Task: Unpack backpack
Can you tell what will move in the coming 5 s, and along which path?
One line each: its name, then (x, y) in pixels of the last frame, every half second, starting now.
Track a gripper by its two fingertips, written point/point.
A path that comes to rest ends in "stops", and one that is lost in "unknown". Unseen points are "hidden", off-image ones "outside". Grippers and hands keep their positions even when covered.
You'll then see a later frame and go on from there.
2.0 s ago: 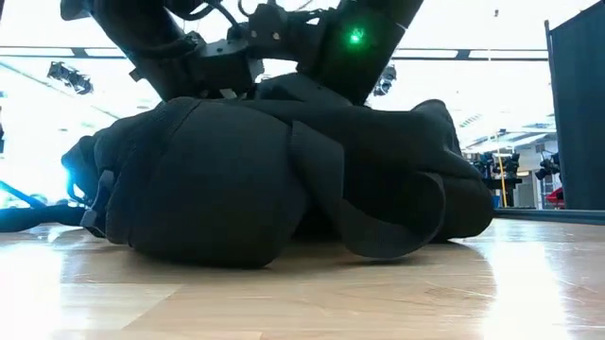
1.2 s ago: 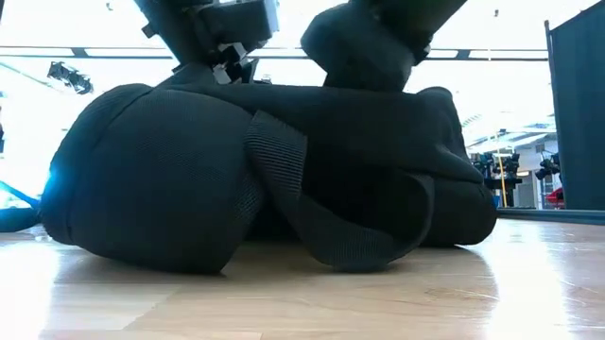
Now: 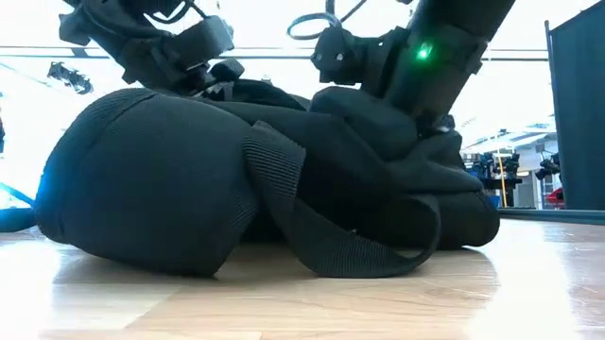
black backpack: (265, 179) (246, 183) (244, 183) (244, 183) (244, 182) (218, 174) (206, 161) (218, 161) (229, 164) (233, 167) (234, 168)
left gripper: (222, 142)/(241, 132) (213, 170)/(229, 162) (225, 172)/(238, 166) (238, 174)/(251, 169) (238, 174)/(250, 169) (208, 168)/(222, 163) (187, 159)/(201, 155) (178, 156)/(192, 151) (173, 156)/(187, 151) stops
right gripper: (369, 184)/(388, 189) (359, 198)/(376, 203) (352, 194)/(369, 198) (349, 188)/(364, 193) (351, 188)/(366, 193) (354, 194)/(369, 198) (359, 188)/(373, 192) (373, 162)/(388, 167) (364, 142)/(378, 146) (325, 120)/(343, 124) (271, 105)/(299, 110)

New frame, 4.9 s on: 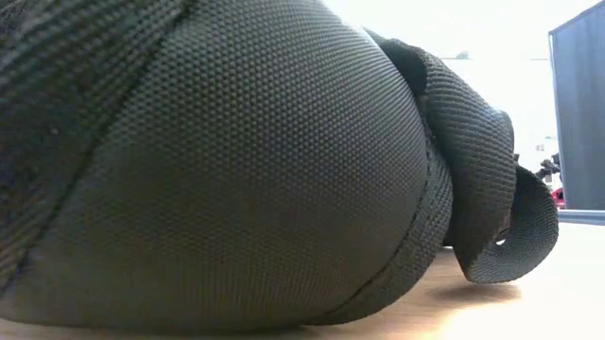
white padded envelope: hidden hidden hidden hidden hidden hidden hidden (529, 170) (529, 171) (526, 184) (515, 213)
right gripper: (274, 104)/(302, 109) (258, 108)/(287, 116) (255, 109)/(282, 118) (255, 116)/(273, 122) (255, 118)/(267, 123) (263, 112)/(272, 117) (291, 104)/(301, 109) (327, 107)/(337, 111) (353, 123)/(362, 127) (443, 149)/(456, 153) (425, 148)/(448, 154)

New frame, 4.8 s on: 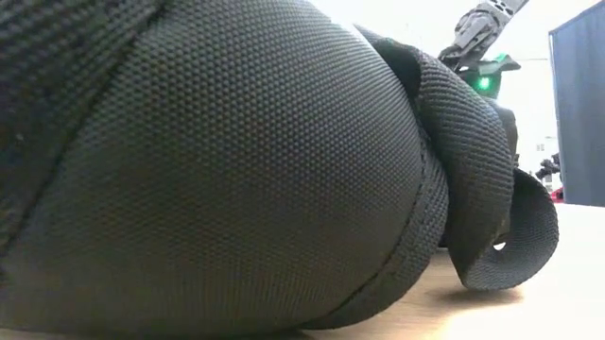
black backpack: (231, 170) (231, 170) (228, 165) (233, 169) (236, 174) (235, 174) (234, 174) (234, 174) (248, 174) stops
black cable: hidden hidden hidden hidden hidden hidden hidden hidden (248, 40) (263, 33) (364, 50)
left gripper: (170, 156)/(184, 151) (170, 156)/(184, 151) (147, 147)/(161, 143) (130, 150)/(142, 145) (121, 160)/(133, 156) (109, 168)/(121, 163) (102, 172)/(113, 168) stops
right gripper: (454, 170)/(477, 172) (383, 116)/(403, 127) (369, 131)/(388, 141) (321, 136)/(339, 149) (270, 136)/(287, 150) (248, 157)/(263, 166) (235, 161)/(248, 165) (236, 137)/(244, 140) (290, 14)/(295, 16) outside (367, 55)/(372, 54)

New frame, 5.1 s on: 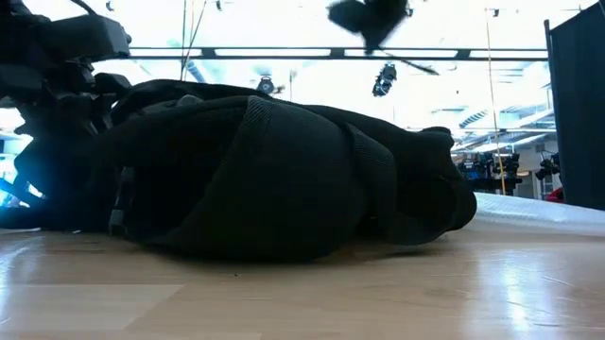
black cable: (395, 57) (454, 77) (469, 100) hidden hidden hidden hidden hidden hidden hidden hidden
left gripper: (100, 174)/(112, 170) (95, 189)/(106, 185) (99, 185)/(111, 181) (99, 185)/(111, 181) (100, 183)/(112, 179) (107, 173)/(120, 167) (131, 169)/(145, 163) (156, 165)/(170, 158) (180, 169)/(193, 163) (187, 143)/(198, 138) (197, 73)/(201, 69)
right gripper: (367, 55)/(372, 54) (456, 83)/(460, 87) (472, 107)/(477, 112) (453, 98)/(463, 110) (412, 25)/(425, 51) (378, 13)/(383, 43) (321, 39)/(324, 63) (265, 65)/(264, 84) (232, 81)/(225, 98) (241, 93)/(238, 109) (275, 138)/(285, 150)

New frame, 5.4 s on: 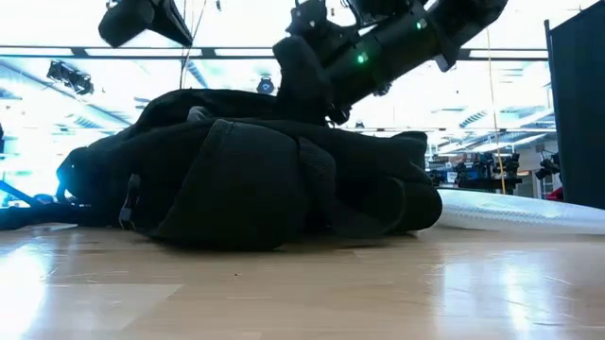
black backpack: (250, 176) (250, 176) (250, 176) (249, 175) (242, 160) (230, 158) (221, 151) (217, 145) stops
left gripper: (188, 47)/(192, 44) (177, 48)/(180, 45) (171, 58)/(175, 56) (185, 108)/(192, 107) (192, 92)/(200, 90) (160, 93)/(167, 91) (157, 86)/(164, 84) (161, 80)/(168, 78) (157, 69)/(164, 67) (164, 68)/(171, 66) (165, 68)/(173, 66)
right gripper: (260, 121)/(270, 136) (253, 112)/(264, 130) (248, 106)/(259, 125) (251, 109)/(261, 125) (253, 111)/(261, 123) (249, 80)/(255, 88) (246, 74)/(251, 81) stops

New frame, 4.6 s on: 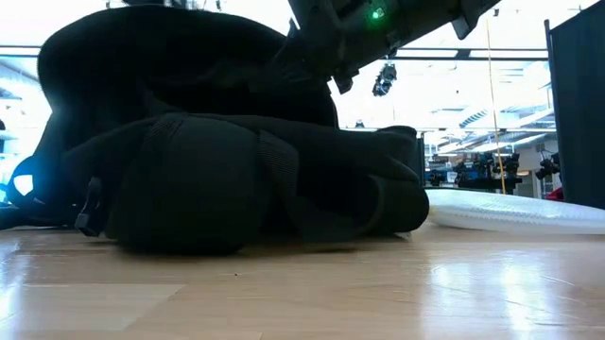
black backpack: (220, 142) (220, 142) (220, 142) (219, 142) (220, 143) (212, 148) (187, 154) (168, 171) stops
left gripper: (165, 68)/(173, 66) (165, 68)/(173, 66) (163, 67)/(170, 65) (158, 66)/(165, 64) (171, 62)/(179, 60) (194, 51)/(200, 47) (193, 37)/(198, 34) (192, 33)/(196, 30) (192, 89)/(197, 88) (190, 117)/(196, 117) (187, 118)/(194, 117)
right gripper: (248, 77)/(252, 84) (246, 76)/(251, 83) (246, 76)/(251, 82) (246, 76)/(251, 82) (247, 76)/(251, 82) (248, 74)/(253, 81) (249, 70)/(254, 78) (235, 35)/(248, 47) (233, 32)/(248, 46) (234, 38)/(249, 52) (235, 42)/(249, 56)

